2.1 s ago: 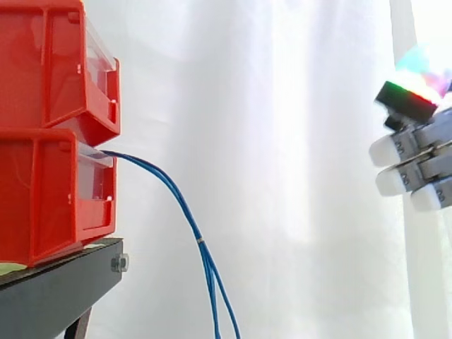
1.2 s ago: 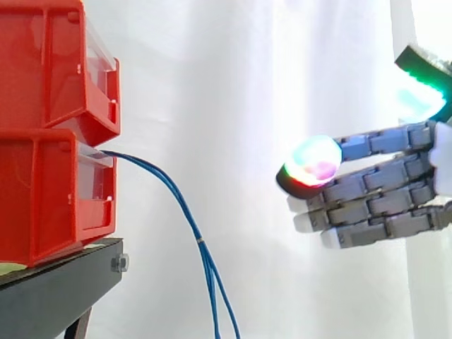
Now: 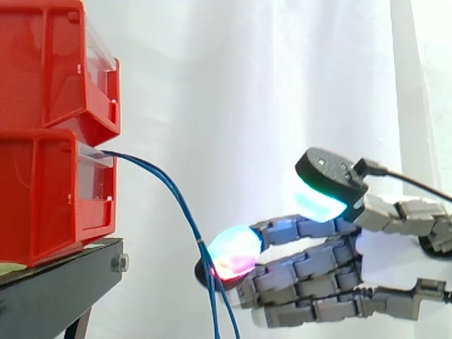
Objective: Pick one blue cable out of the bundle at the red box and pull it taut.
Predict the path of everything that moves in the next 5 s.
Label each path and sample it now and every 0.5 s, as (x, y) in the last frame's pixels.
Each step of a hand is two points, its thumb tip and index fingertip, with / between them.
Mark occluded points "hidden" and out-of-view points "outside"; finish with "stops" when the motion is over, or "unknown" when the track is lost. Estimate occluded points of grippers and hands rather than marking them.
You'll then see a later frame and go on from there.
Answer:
five-fingered robot hand: (298, 200)/(224, 240) (233, 250)/(172, 299) (209, 233)/(164, 279) (195, 221)/(162, 258) (192, 213)/(161, 249) (194, 214)/(169, 245) (197, 220)/(178, 242) (201, 224)/(185, 243) (209, 222)/(188, 247) (205, 228)/(189, 243) (208, 230)/(192, 241)

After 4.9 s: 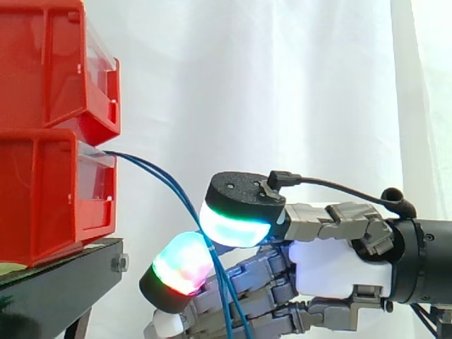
blue cable: (198, 222) (201, 222) (205, 223) (215, 227) (225, 232) (237, 239) (247, 240) (252, 239) (251, 242) (253, 247) (274, 218)
blue cable: (198, 220) (200, 220) (204, 221) (214, 224) (223, 227) (237, 236) (251, 241) (257, 240) (255, 244) (256, 254) (279, 225)
blue cable: (196, 221) (198, 221) (202, 222) (211, 226) (220, 229) (234, 239) (247, 241) (251, 241) (250, 244) (256, 250) (254, 210)
five-fingered robot hand: (207, 229)/(191, 239) (214, 234)/(197, 248) (221, 238)/(204, 254) (230, 241)/(214, 250) (238, 243)/(223, 246) (259, 254)/(245, 261) (267, 250)/(250, 255) (276, 252)/(251, 251) (273, 255)/(252, 255) (273, 258)/(260, 262) (273, 215)/(260, 222)

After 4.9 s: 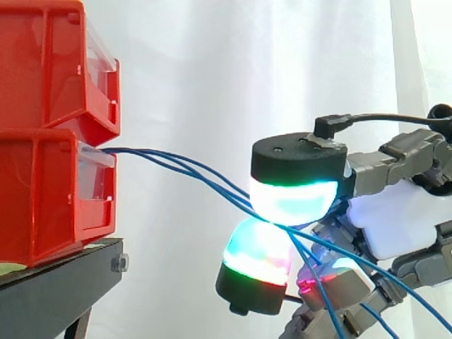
blue cable: (274, 219) (272, 216) (272, 214) (270, 215) (261, 214) (255, 213) (254, 214) (254, 215) (257, 218) (268, 216) (279, 200)
blue cable: (284, 228) (262, 213) (254, 208) (220, 211) (203, 213) (205, 214) (202, 214) (201, 213) (199, 213) (197, 214) (188, 215)
blue cable: (254, 210) (257, 209) (258, 208) (254, 208) (227, 210) (208, 212) (204, 212) (203, 213) stops
five-fingered robot hand: (273, 218)/(261, 222) (273, 202)/(257, 218) (264, 199)/(256, 215) (257, 207)/(254, 215) (248, 201)/(246, 212) (243, 201)/(241, 211) (242, 194)/(241, 214) (246, 201)/(242, 216) (249, 212)/(243, 217) (257, 209)/(254, 213) (299, 199)/(298, 204)

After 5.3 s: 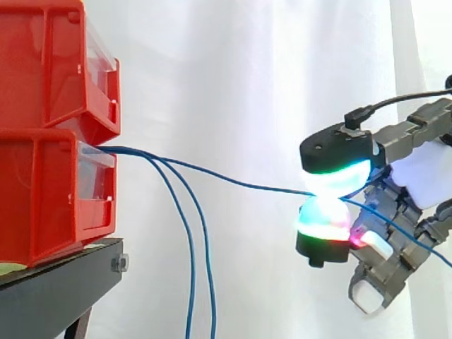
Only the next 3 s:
blue cable: (286, 191) (278, 215) (258, 244) (278, 213) stops
blue cable: (183, 216) (177, 216) (166, 214) stops
blue cable: (200, 210) (190, 212) (180, 212) stops
five-fingered robot hand: (324, 194)/(324, 199) (327, 227)/(327, 231) (326, 275)/(320, 278) (302, 222)/(292, 225) stops

